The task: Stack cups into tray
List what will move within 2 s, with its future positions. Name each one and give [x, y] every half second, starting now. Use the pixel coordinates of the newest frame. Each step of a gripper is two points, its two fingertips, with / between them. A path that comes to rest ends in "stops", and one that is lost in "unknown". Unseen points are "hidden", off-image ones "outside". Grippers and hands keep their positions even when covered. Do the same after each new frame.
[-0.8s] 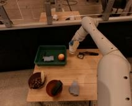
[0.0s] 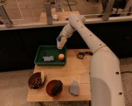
white cup with blue interior: [61, 43] [60, 45] [58, 46] [58, 48] [57, 50]
robot's right gripper: [60, 41]/[60, 40] [59, 43]/[59, 42] [58, 47]/[57, 41] [58, 52]/[56, 41] [58, 53]/[56, 43]

